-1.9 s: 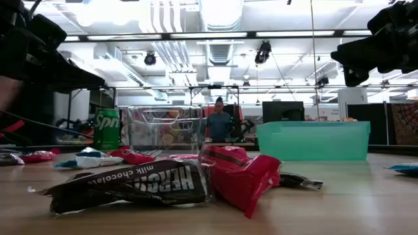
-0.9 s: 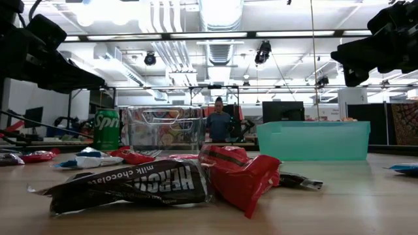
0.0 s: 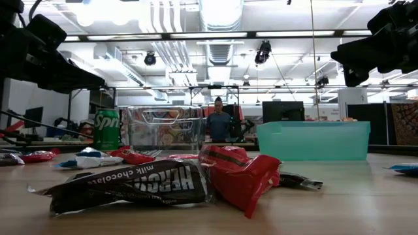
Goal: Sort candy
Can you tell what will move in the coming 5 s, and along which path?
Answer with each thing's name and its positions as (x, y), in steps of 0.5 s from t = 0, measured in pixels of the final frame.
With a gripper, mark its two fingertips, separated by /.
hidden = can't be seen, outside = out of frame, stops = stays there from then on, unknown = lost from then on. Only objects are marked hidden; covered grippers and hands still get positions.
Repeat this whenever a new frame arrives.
robot's left gripper: (102, 83)/(101, 82) (102, 83)/(101, 82) (102, 83)/(101, 82) (102, 82)/(101, 82) (104, 32)/(103, 28) (106, 36)/(105, 33) (114, 46)/(113, 41) (59, 120)/(62, 116) (74, 142)/(88, 136) (86, 149)/(100, 144) (91, 161)/(104, 158)
robot's right gripper: (338, 62)/(333, 66) (338, 62)/(334, 66) (338, 62)/(333, 66) (338, 62)/(334, 66) (338, 60)/(333, 65) (334, 52)/(330, 58) (330, 55)/(328, 61) (349, 57)/(346, 63) (344, 65)/(343, 71) (338, 68)/(337, 73) (338, 70)/(337, 74)

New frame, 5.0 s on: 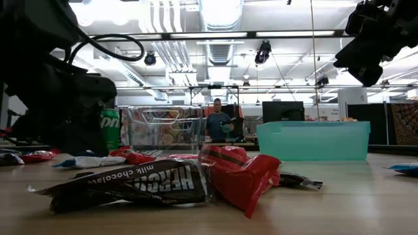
blue and white candy bar: (92, 155) (93, 145) (95, 128) (106, 68) (148, 56) (148, 83) (149, 105) (150, 127) (152, 149) stops
red candy bar: (132, 156) (136, 155) (139, 154) stops
robot's left gripper: (91, 161)/(104, 158) (96, 154)/(96, 154) (97, 120)/(97, 120) (114, 67)/(114, 67) (149, 55)/(149, 55) (154, 83)/(154, 83) (159, 98)/(160, 98) (167, 83)/(171, 81) (170, 50)/(172, 44) (170, 43)/(172, 36) (170, 43)/(172, 36)
robot's right gripper: (338, 70)/(337, 74) (338, 70)/(337, 74) (338, 70)/(337, 74) (336, 71)/(335, 75) (334, 72)/(333, 76) (330, 74)/(329, 78) (331, 74)/(331, 78) (334, 71)/(334, 76) (370, 85)/(369, 91) outside outside

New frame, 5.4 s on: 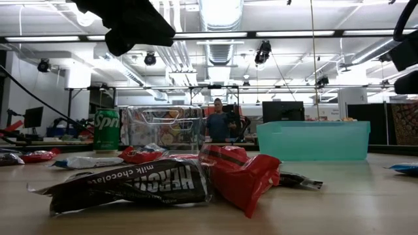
dark candy bar: hidden hidden hidden hidden (346, 70) (319, 116) (298, 153) stops
robot's left gripper: (170, 42)/(171, 36) (170, 42)/(171, 36) (170, 42)/(172, 36) (175, 41)/(177, 35) (180, 32)/(182, 26) (181, 31)/(183, 24) (181, 31)/(183, 24) (177, 32)/(179, 24) (160, 24)/(160, 14) (137, 32)/(136, 20) outside
robot's right gripper: outside outside outside outside (333, 67)/(333, 67) (308, 107)/(308, 107) (306, 118)/(304, 117) (308, 97)/(306, 99) (320, 55)/(314, 62) (330, 47)/(321, 56) (330, 46)/(321, 55)

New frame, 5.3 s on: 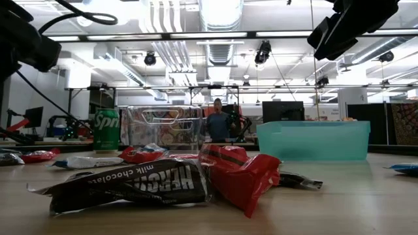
brown and silver candy bar: (8, 159) (8, 159) (8, 159) (17, 148) (47, 110) (126, 34) (179, 44) (196, 46) (205, 40) (214, 35) (222, 34)
robot's left gripper: outside outside outside outside (57, 89)/(58, 89) (138, 15)/(138, 15) (183, 50)/(183, 50) (200, 57)/(200, 57) (206, 39)/(206, 39) (217, 39)/(217, 39) (222, 36)/(222, 36)
robot's right gripper: (330, 47)/(321, 55) (330, 47)/(321, 56) (330, 47)/(321, 56) (330, 48)/(321, 57) (319, 41)/(310, 50) (299, 14)/(289, 24) (258, 5)/(254, 14) (238, 13)/(238, 23) (227, 10)/(228, 21) (220, 19)/(222, 28) (220, 21)/(220, 22)

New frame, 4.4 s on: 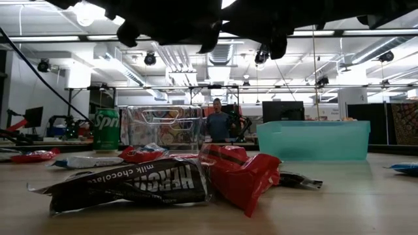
brown and silver candy bar: (212, 35) (221, 34) (227, 32) (259, 78) (280, 109) (293, 112) (311, 113) (341, 147) (344, 152) stops
robot's left gripper: (213, 39)/(213, 39) (222, 36)/(222, 36) (218, 34)/(227, 30) (188, 28)/(193, 25) (137, 53)/(139, 49) (130, 72)/(132, 66) (132, 68)/(134, 61) (132, 72)/(134, 65) (108, 99)/(110, 95) (126, 99)/(119, 99) (136, 131)/(128, 137)
robot's right gripper: (220, 19)/(222, 28) (220, 21)/(221, 24) (224, 23)/(224, 23) (256, 75)/(256, 75) (275, 103)/(275, 103) (276, 109)/(276, 109) (311, 101)/(311, 101) (319, 99)/(323, 105) (289, 79)/(290, 88) (331, 67)/(327, 77) (323, 69)/(319, 78)

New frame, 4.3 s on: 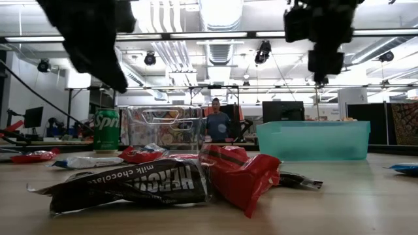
red candy bar: (140, 155) (142, 156) (144, 156) (146, 157) (182, 109) (219, 61) (220, 58) (221, 56) (224, 61) (258, 89) (292, 117)
robot's left gripper: (124, 90)/(124, 86) (137, 118)/(129, 123) (140, 147)/(134, 154) (137, 157)/(135, 160) (181, 108)/(181, 108) (216, 58)/(217, 58) (218, 56)/(218, 56) (220, 55)/(220, 55) (219, 56)/(221, 53) (185, 61)/(189, 58) (184, 60)/(188, 57)
robot's right gripper: (322, 68)/(321, 78) (324, 70)/(320, 78) (319, 68)/(315, 76) (309, 63)/(305, 72) (268, 50)/(260, 57) (249, 59)/(243, 63) (241, 53)/(236, 56) (240, 49)/(236, 51) (238, 50)/(238, 50) (266, 93)/(266, 93) (297, 117)/(298, 117)

